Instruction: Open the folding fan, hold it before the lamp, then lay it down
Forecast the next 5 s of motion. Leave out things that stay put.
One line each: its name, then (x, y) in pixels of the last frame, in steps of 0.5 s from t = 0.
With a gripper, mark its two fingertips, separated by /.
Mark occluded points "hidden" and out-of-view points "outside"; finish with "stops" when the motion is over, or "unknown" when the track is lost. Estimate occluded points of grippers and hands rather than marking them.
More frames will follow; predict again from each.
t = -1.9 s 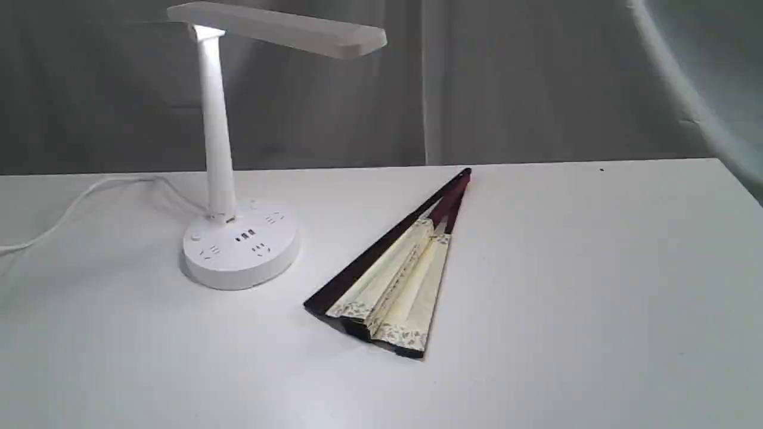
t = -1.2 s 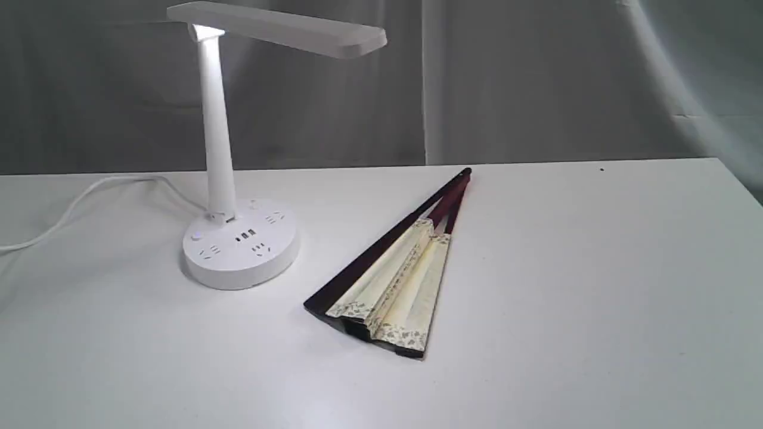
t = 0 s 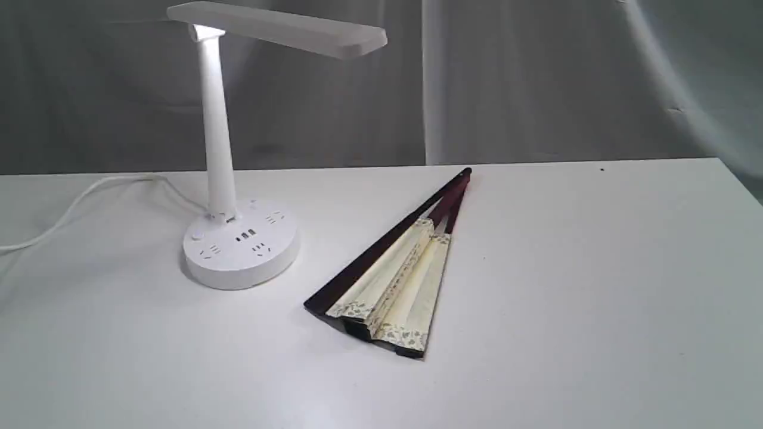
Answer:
robot's left gripper: outside outside outside outside outside (2, 330)/(2, 329) (66, 339)/(67, 339) (208, 346)/(210, 346) (264, 308)/(299, 311) (338, 293)/(371, 298) (364, 263)/(408, 269)

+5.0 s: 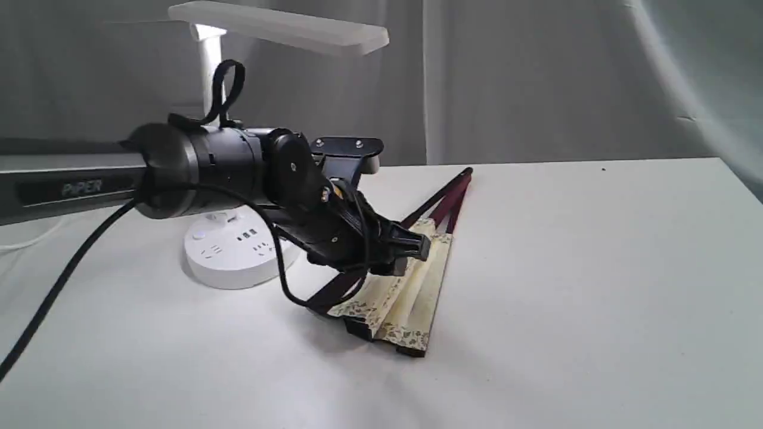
paper folding fan: (395, 274) (395, 274) (396, 271) (401, 291) (411, 336) (420, 366) (432, 343) (439, 329) stops
robot's left gripper: (364, 263)/(408, 269) (371, 272)/(413, 277) (369, 286)/(406, 298) (373, 308)/(390, 322) (361, 343)/(368, 364) (357, 354)/(354, 384) (374, 315)/(361, 353) (387, 274)/(374, 313) (378, 249)/(386, 288) (338, 321)/(354, 334) (304, 338)/(318, 346)
robot's right gripper: outside outside outside outside outside outside outside outside outside outside (630, 315)/(662, 320)

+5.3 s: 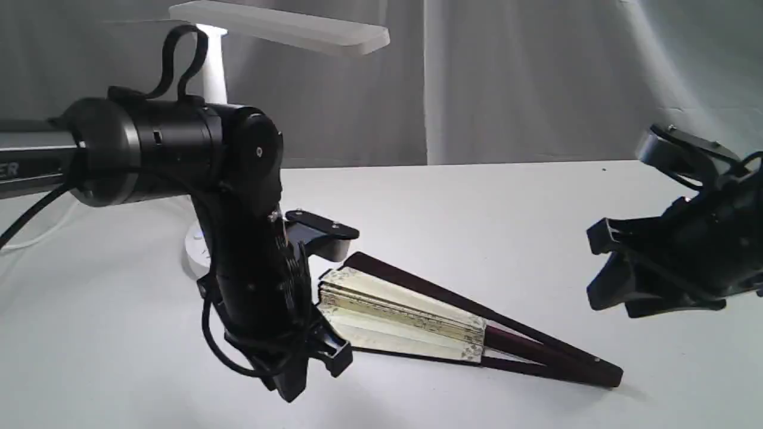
paper folding fan: (439, 329) (439, 329) (439, 329) (439, 329) (439, 329) (436, 330) (431, 334) (434, 339) (451, 315) (473, 278) (476, 274)
robot's left gripper: (287, 380)/(301, 389) (280, 381)/(294, 390) (340, 331)/(356, 335) (362, 320)/(377, 321) (366, 320)/(381, 319) (366, 314)/(381, 313) (363, 326)/(377, 325) (365, 327)/(380, 326) (371, 307)/(387, 306) (366, 316)/(382, 317) (328, 304)/(344, 307)
robot's right gripper: (594, 301)/(630, 309) (537, 262)/(566, 271) (482, 256)/(503, 270) (465, 268)/(494, 287) (436, 279)/(465, 294) (403, 284)/(433, 300) (411, 299)/(430, 307) (416, 310)/(428, 314) (441, 276)/(446, 280) (465, 230)/(469, 234) (467, 221)/(471, 225)

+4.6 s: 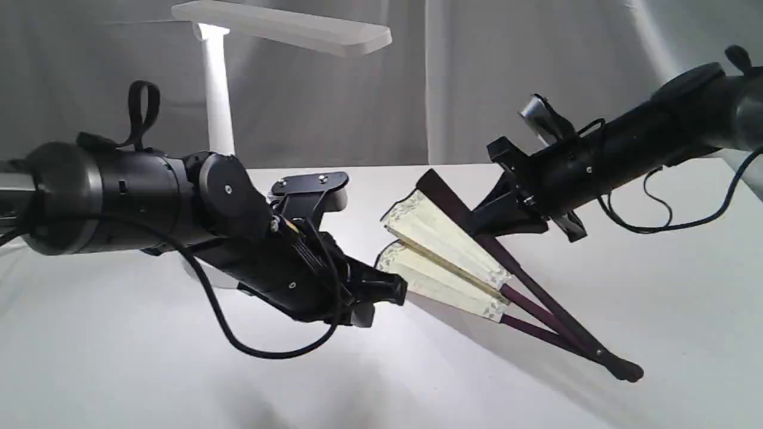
paper folding fan: (477, 271) (476, 275) (466, 266) (460, 260) (459, 258) (458, 254) (451, 244) (445, 244) (440, 243) (441, 248) (462, 273)
robot's left gripper: (360, 318)/(376, 319) (318, 285)/(334, 289) (258, 240)/(275, 243) (290, 223)/(306, 226) (309, 250)/(322, 246) (324, 294)/(333, 272) (360, 269)/(360, 216) (377, 248)/(372, 213) (373, 238)/(371, 230) (377, 235)/(375, 231) (397, 244)/(396, 241)
robot's right gripper: (467, 227)/(471, 231) (467, 221)/(470, 225) (459, 214)/(463, 219) (456, 207)/(460, 212) (456, 207)/(460, 212) (455, 203)/(458, 207) (450, 193)/(453, 198) (440, 191)/(443, 195) (441, 191)/(444, 195) (438, 185)/(446, 197) (433, 190)/(446, 212)

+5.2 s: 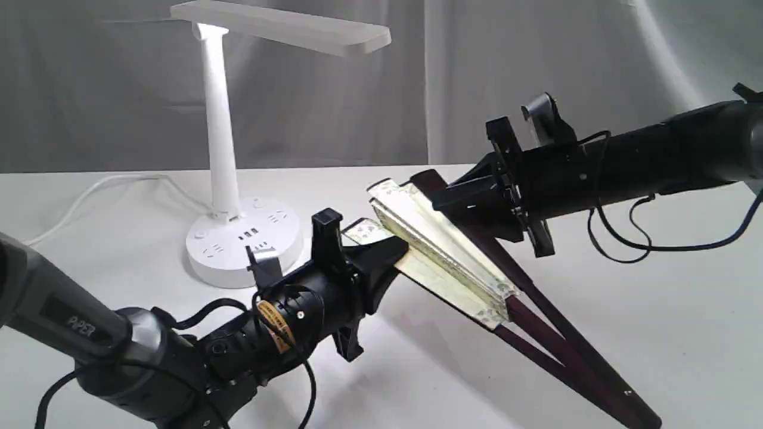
paper folding fan: (475, 287) (464, 286) (471, 265) (478, 245) (481, 227) (477, 214) (476, 202) (483, 193) (491, 188) (491, 188) (475, 183)
robot's left gripper: (408, 253)/(407, 251) (395, 253)/(395, 252) (387, 244)/(386, 242) (359, 226)/(359, 224) (365, 237)/(365, 235) (325, 245)/(325, 243) (310, 244)/(310, 242) (303, 243)/(303, 242) (303, 245)/(302, 243) (303, 246)/(303, 244) (286, 240)/(286, 238)
robot's right gripper: (431, 201)/(443, 225) (435, 211)/(437, 216) (451, 194)/(454, 198) (477, 167)/(478, 173) (525, 153)/(526, 158) (594, 141)/(594, 146) (642, 142)/(642, 148) (677, 141)/(677, 147) (707, 144)/(707, 150) (708, 148)/(708, 154) (708, 139)/(707, 145)

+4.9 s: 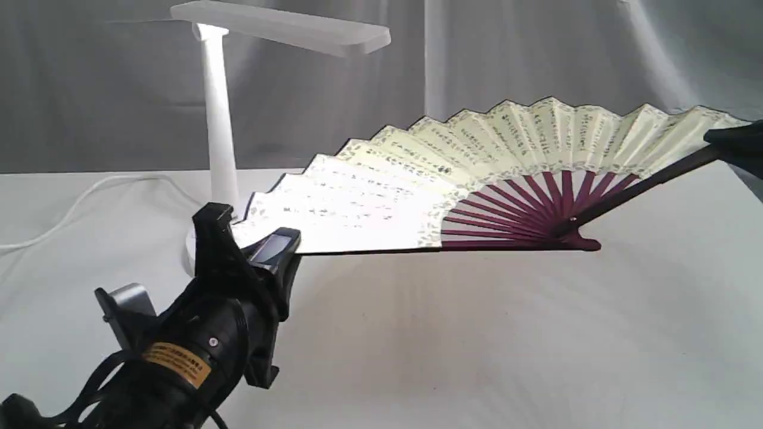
paper folding fan: (482, 185) (451, 178) (393, 172) (346, 137) (337, 139) (328, 140) (321, 132) (320, 130) (321, 130) (321, 130) (323, 147)
robot's left gripper: (291, 239)/(291, 237) (255, 242)/(255, 240) (184, 251)/(183, 249) (121, 218)/(119, 215) (99, 234)/(97, 231) (101, 236)/(98, 233) (80, 221)/(77, 217) (79, 221)/(76, 218) (79, 221)/(76, 218) (79, 221)/(76, 218) (89, 237)/(87, 234)
robot's right gripper: (708, 140)/(708, 146) (696, 129)/(696, 135) (647, 108)/(646, 115) (625, 67)/(624, 75) (619, 64)/(618, 72) (619, 64)/(618, 72) (619, 62)/(617, 70) (618, 62)/(617, 71) (618, 62)/(617, 71) (617, 63)/(616, 72) (614, 77)/(613, 86)

